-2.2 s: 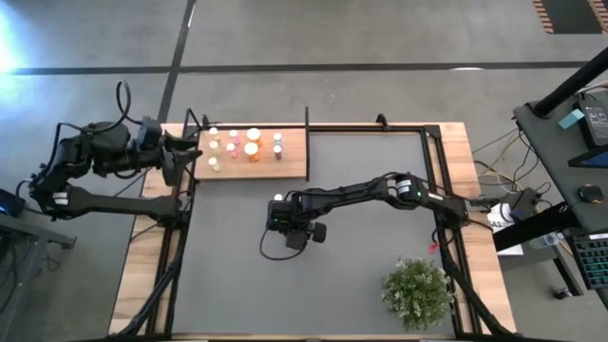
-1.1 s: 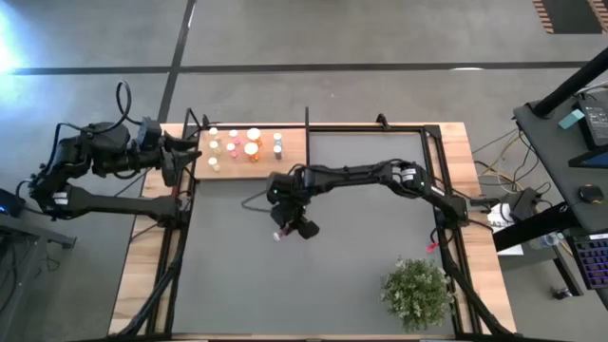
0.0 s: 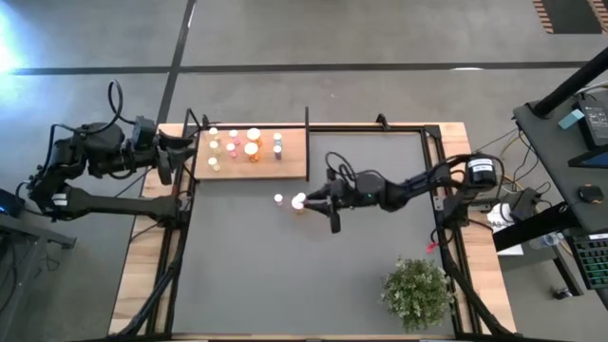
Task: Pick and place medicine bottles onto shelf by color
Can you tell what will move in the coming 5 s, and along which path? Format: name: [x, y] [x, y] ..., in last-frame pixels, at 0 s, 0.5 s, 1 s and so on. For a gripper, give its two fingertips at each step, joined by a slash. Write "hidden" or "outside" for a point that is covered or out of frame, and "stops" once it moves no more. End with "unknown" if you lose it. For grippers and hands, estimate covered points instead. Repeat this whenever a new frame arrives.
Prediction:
purple bottle with white cap: [303, 199] [295, 191] [285, 188] [274, 184] [277, 184] [283, 183] [286, 182] [288, 180] stops
robot's left gripper: [204, 143]/[209, 151] [230, 140]/[234, 148] [256, 151]/[259, 160] [263, 152]/[264, 161] [268, 144]/[270, 154] [268, 155]/[268, 160] [276, 162]/[275, 178] [287, 164]/[288, 183] [287, 165]/[287, 181] [290, 171]/[290, 184] [289, 174]/[289, 180]
robot's right gripper: [303, 204]/[303, 198] [295, 196]/[295, 190] [275, 185]/[275, 178] [274, 188]/[275, 181] [278, 189]/[278, 182] [285, 186]/[285, 180] [288, 186]/[288, 179] [292, 186]/[292, 179] stops

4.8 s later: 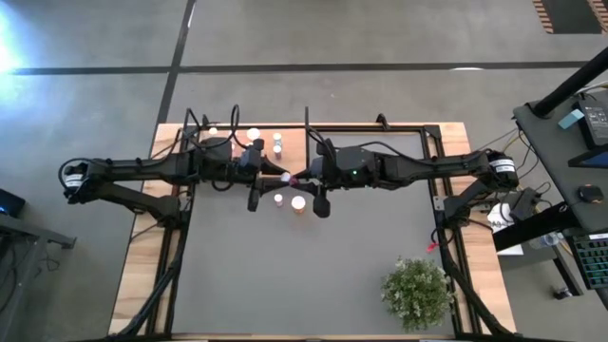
robot's left gripper: [289, 173]/[289, 181] [289, 174]/[289, 181] [291, 171]/[292, 178] [288, 168]/[291, 173] [284, 169]/[288, 173] [279, 160]/[284, 164] stops
robot's right gripper: [292, 185]/[293, 178] [296, 188]/[297, 180] [325, 192]/[327, 177] [346, 187]/[346, 172] [354, 188]/[354, 174] [364, 192]/[364, 179] [362, 194]/[363, 181] [368, 198]/[368, 186] [370, 203]/[369, 192] stops

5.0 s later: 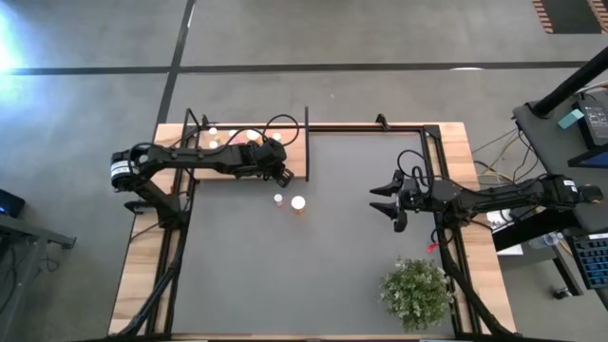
robot's left gripper: [278, 161]/[282, 165] [277, 162]/[282, 165] [278, 160]/[283, 164] [278, 162]/[283, 166] [277, 162]/[282, 165] [275, 160]/[283, 165] [276, 155]/[284, 160] [270, 190]/[281, 194] [274, 196]/[287, 199] stops

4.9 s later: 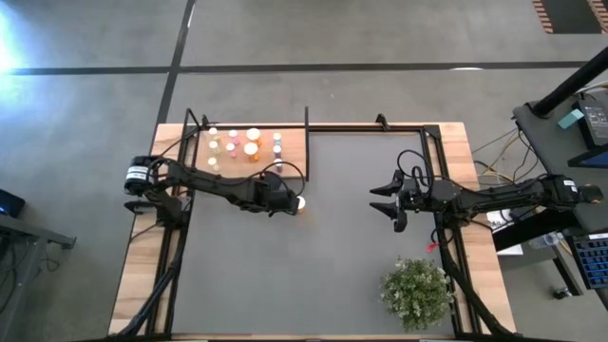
robot's left gripper: [276, 196]/[284, 198] [277, 196]/[282, 197] [252, 179]/[259, 180] [230, 167]/[237, 167] [229, 164]/[236, 164] [228, 162]/[235, 162] [227, 161]/[234, 161] [225, 161]/[235, 161] [226, 151]/[239, 152] [259, 148]/[269, 152] [287, 178]/[302, 184]

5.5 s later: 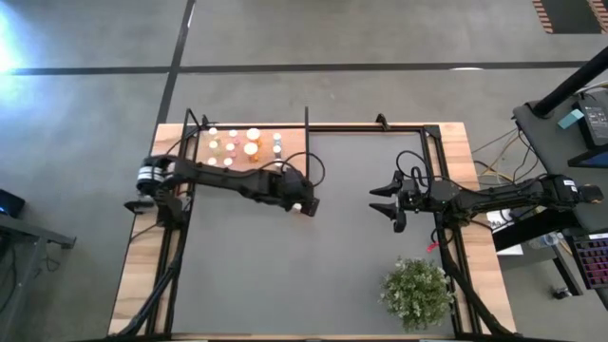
robot's left gripper: [292, 195]/[308, 202] [293, 194]/[309, 202] [292, 195]/[308, 203] [293, 198]/[305, 205] [293, 196]/[303, 202] [265, 169]/[276, 175] [248, 166]/[260, 169] [249, 163]/[261, 166] [250, 160]/[261, 162] [249, 161]/[263, 163] [246, 146]/[261, 150]

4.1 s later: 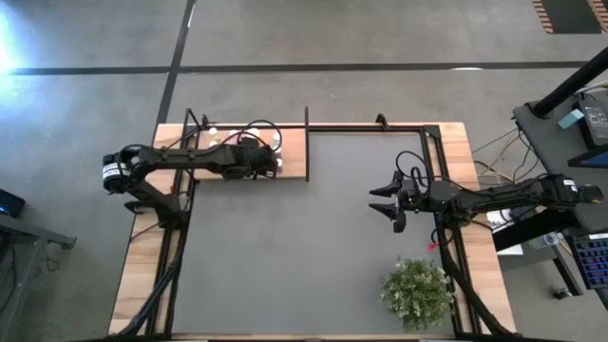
robot's left gripper: [250, 160]/[261, 163] [249, 160]/[263, 162] [249, 141]/[262, 147] [249, 145]/[256, 158] [246, 161]/[249, 175] [238, 166]/[239, 180] stops

